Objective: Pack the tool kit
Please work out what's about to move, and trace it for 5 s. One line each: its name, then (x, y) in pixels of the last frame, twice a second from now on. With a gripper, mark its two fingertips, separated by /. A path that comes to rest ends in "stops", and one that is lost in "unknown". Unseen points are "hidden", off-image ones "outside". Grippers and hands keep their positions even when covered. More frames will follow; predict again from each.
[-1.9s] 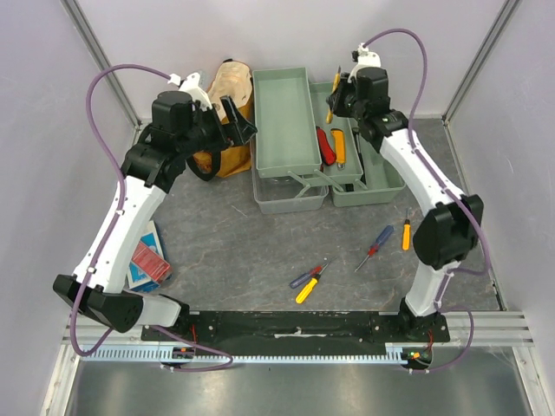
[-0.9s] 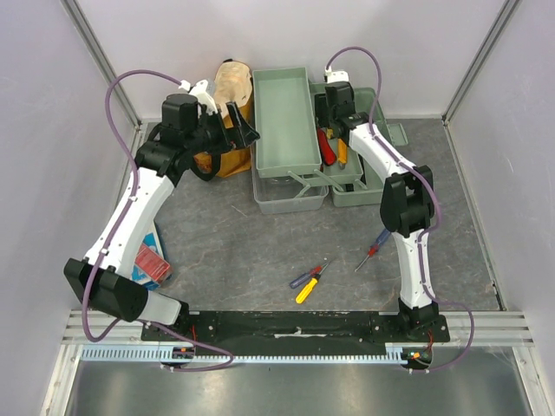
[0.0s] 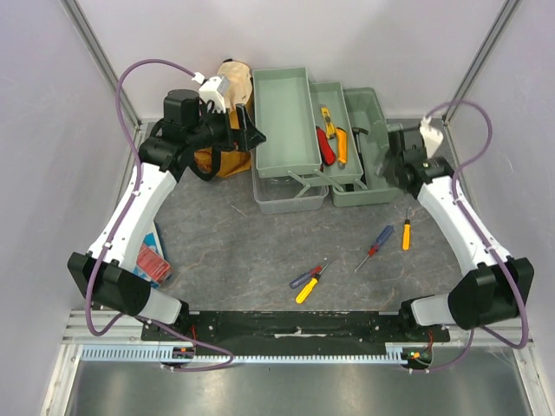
large blue and red screwdriver: (375, 248) (375, 248) (375, 248) (370, 235) (336, 162) (300, 113) (281, 136) (262, 135) stops
robot's left gripper: (240, 135)/(264, 137) (238, 134)/(262, 137) (237, 135)/(261, 137) (228, 134)/(254, 135) (225, 132)/(251, 133) (226, 134)/(253, 136) (230, 148)/(252, 150) (273, 191)/(290, 200) (304, 244)/(313, 255) (293, 269)/(299, 279) (297, 274)/(303, 284)
robot's right gripper: (385, 173)/(405, 183) (381, 228)/(396, 238) (379, 234)/(390, 243) (393, 226)/(395, 227) (389, 132)/(391, 134) (301, 91)/(304, 92) (279, 110)/(291, 111) (287, 103)/(301, 105) (375, 99)/(389, 107) (374, 118)/(388, 126) (374, 122)/(388, 129)

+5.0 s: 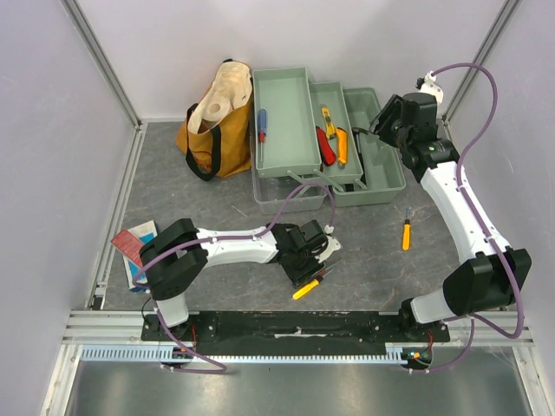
small blue and red screwdriver: (316, 275) (317, 271) hidden (291, 118) (289, 128) (287, 136) (285, 144) stops
robot's left gripper: (297, 273)/(303, 284) (302, 277)/(303, 278) (322, 226)/(322, 226) (294, 128)/(294, 128) (285, 156)/(287, 155) (276, 155)/(288, 154) (276, 144)/(291, 142) (272, 139)/(287, 137) (270, 137)/(286, 135) (267, 136)/(283, 134) (264, 135)/(280, 133)
robot's right gripper: (374, 121)/(388, 129) (377, 124)/(391, 132) (389, 131)/(403, 140) (370, 147)/(382, 156) (368, 156)/(380, 165) (403, 187)/(420, 204) (403, 188)/(417, 207) (405, 179)/(420, 197) (427, 201)/(434, 210) (401, 232)/(415, 247) (405, 224)/(412, 231)

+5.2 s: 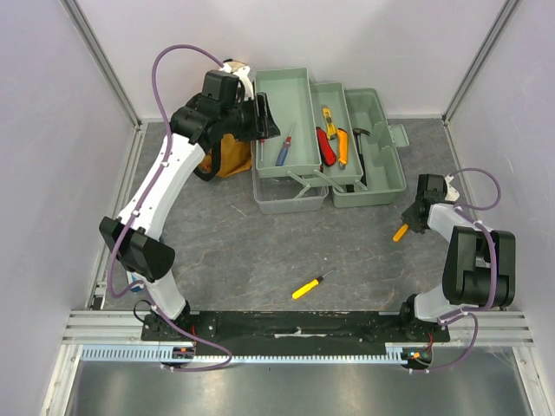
orange-handled screwdriver: (406, 226) (410, 207) (371, 133) (291, 122) (274, 131) (272, 135) stops
yellow-handled screwdriver: (312, 284) (312, 284) (312, 284) (312, 284) (312, 284) (312, 284) (312, 284) (312, 284) (313, 271) (311, 196) (286, 126)
robot's left gripper: (262, 134)/(278, 132) (256, 134)/(273, 132) (246, 134)/(262, 131) (236, 144)/(252, 140) (241, 163)/(257, 163) (290, 210)/(302, 221) (308, 261)/(318, 276) (301, 282)/(311, 297) (308, 284)/(308, 284) (312, 196)/(312, 196) (288, 131)/(288, 131)
robot's right gripper: (406, 224)/(408, 225) (411, 215)/(411, 215) (390, 124)/(390, 124) (284, 117)/(284, 117) (274, 126)/(281, 127) (306, 107)/(319, 111) (385, 113)/(400, 122) (392, 122)/(407, 132) (392, 124)/(406, 134) (400, 127)/(414, 138) (408, 138)/(421, 150)

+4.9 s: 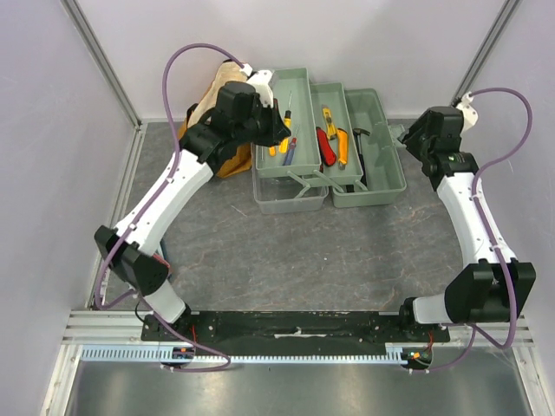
yellow utility knife: (329, 122) (329, 122) (329, 122) (329, 122) (329, 122) (329, 122) (329, 122) (329, 121) (335, 121) (340, 124) hidden
large blue and red screwdriver: (262, 135) (262, 135) (262, 135) (262, 135) (262, 135) (262, 135) (262, 134) (262, 131) (273, 124) (284, 121) (285, 124)
small blue and red screwdriver: (292, 146) (292, 146) (292, 145) (293, 145) (293, 145) (293, 145) (293, 144) (292, 142) (303, 137) (306, 135) (302, 138)
orange-handled screwdriver: (270, 135) (270, 135) (270, 135) (269, 136) (269, 136) (269, 136) (269, 135) (268, 134) (280, 126) (290, 126) (290, 129)
yellow-handled screwdriver: (286, 124) (284, 131) (282, 136) (277, 138) (276, 138) (275, 139) (275, 137) (274, 135) (285, 129) (296, 128) (297, 131)
green toolbox with clear lid: (329, 143) (329, 143) (329, 143) (329, 143) (329, 143) (329, 143) (327, 142) (325, 141) (321, 139) (318, 139) (316, 140)
robot's left gripper: (289, 133)/(289, 133) (287, 131)/(287, 131) (277, 144)/(288, 143) (271, 130)/(289, 128) (221, 131)/(235, 125) (239, 169)/(252, 166) (248, 174)/(257, 172) (253, 166)/(253, 166) (248, 149)/(248, 149) (255, 133)/(255, 133) (266, 118)/(266, 118)
robot's right gripper: (406, 134)/(419, 145) (404, 139)/(416, 151) (400, 143)/(411, 155) (398, 141)/(416, 156) (401, 149)/(416, 163) (400, 155)/(412, 167) (407, 162)/(417, 174) (416, 167)/(425, 179) (413, 184)/(422, 196) (391, 186)/(400, 197) (378, 186)/(387, 195)

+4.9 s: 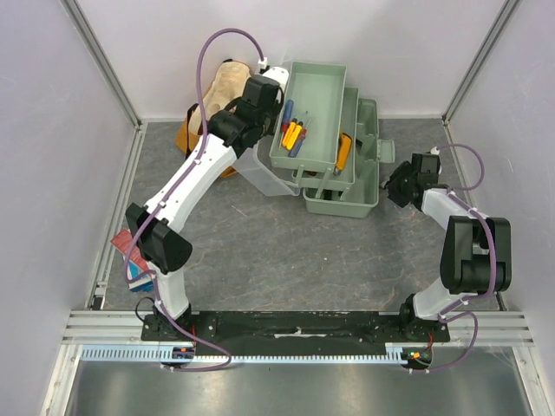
small blue and red screwdriver: (301, 137) (305, 142) hidden hidden hidden (355, 163) stops
orange-handled screwdriver: (290, 129) hidden hidden hidden (323, 151) stops
yellow-handled screwdriver: (297, 131) hidden hidden hidden (330, 153) stops
green toolbox with clear lid: (316, 140) (318, 140) (322, 140) (327, 140) (331, 140) (338, 147) stops
robot's left gripper: (265, 119)/(265, 119) (282, 117)/(282, 117) (306, 117)/(306, 117) (325, 123)/(327, 125) (346, 142)/(356, 153) (350, 133)/(368, 146) (299, 126)/(316, 126) (301, 143)/(316, 142) stops
robot's right gripper: (379, 186)/(388, 195) (375, 186)/(384, 195) (375, 183)/(383, 192) (375, 183)/(383, 191) (375, 183)/(383, 192) (387, 200)/(396, 210) (384, 187)/(390, 199) (376, 173)/(377, 182) (381, 154)/(377, 166) (377, 140)/(370, 155) (377, 138)/(370, 152)

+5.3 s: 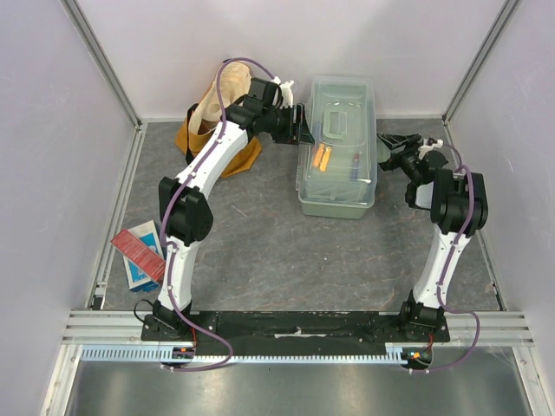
robot's right gripper: (375, 135)/(371, 148) (372, 133)/(374, 147) (370, 135)/(374, 147) (368, 136)/(372, 143) (367, 139)/(370, 144) (367, 137)/(370, 142) (369, 134)/(374, 146) (383, 137)/(386, 144) (373, 148)/(375, 149) (369, 147)/(369, 148) (364, 149)/(364, 149)

